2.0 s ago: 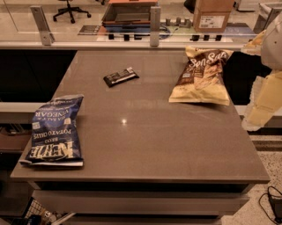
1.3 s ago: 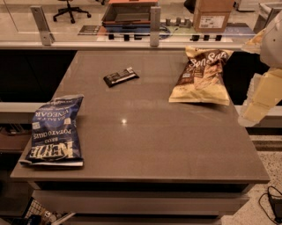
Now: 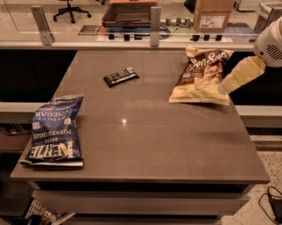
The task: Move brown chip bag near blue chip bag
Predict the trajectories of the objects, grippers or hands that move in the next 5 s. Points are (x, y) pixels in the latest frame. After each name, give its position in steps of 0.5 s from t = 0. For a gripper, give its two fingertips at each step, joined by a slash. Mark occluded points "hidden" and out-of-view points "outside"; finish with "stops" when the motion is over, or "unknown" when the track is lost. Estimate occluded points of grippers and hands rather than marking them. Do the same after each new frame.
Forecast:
robot gripper: (221, 90)/(260, 53) (212, 90)/(253, 60) (203, 90)/(245, 66) (196, 87)/(235, 68) (190, 83)/(227, 70) (191, 86)/(224, 76) (191, 87)/(211, 82) (191, 87)/(203, 85) (191, 87)/(194, 87) stops

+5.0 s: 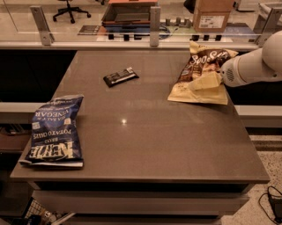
brown chip bag: (203, 76) (205, 68) (206, 59) (206, 55) (206, 54) (206, 62) (207, 75) (204, 91) (197, 108) (185, 118) (175, 123)
robot gripper: (190, 86)/(193, 87) (198, 71)/(201, 73) (202, 59)/(204, 61) (203, 55)/(205, 57) (203, 53)/(205, 54) (202, 60)/(205, 61) (200, 73)/(203, 73) (197, 88)/(199, 89) (191, 103)/(193, 104) (181, 113)/(184, 113) (171, 117)/(174, 117)

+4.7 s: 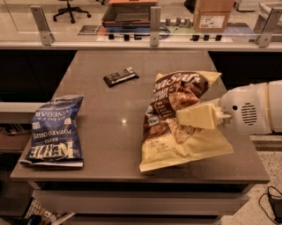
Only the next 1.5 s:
brown chip bag: (182, 122) (172, 123) (164, 126) (163, 125)
robot gripper: (178, 116)/(181, 116) (167, 117)/(171, 117) (159, 120)/(163, 120) (158, 119)/(162, 119)

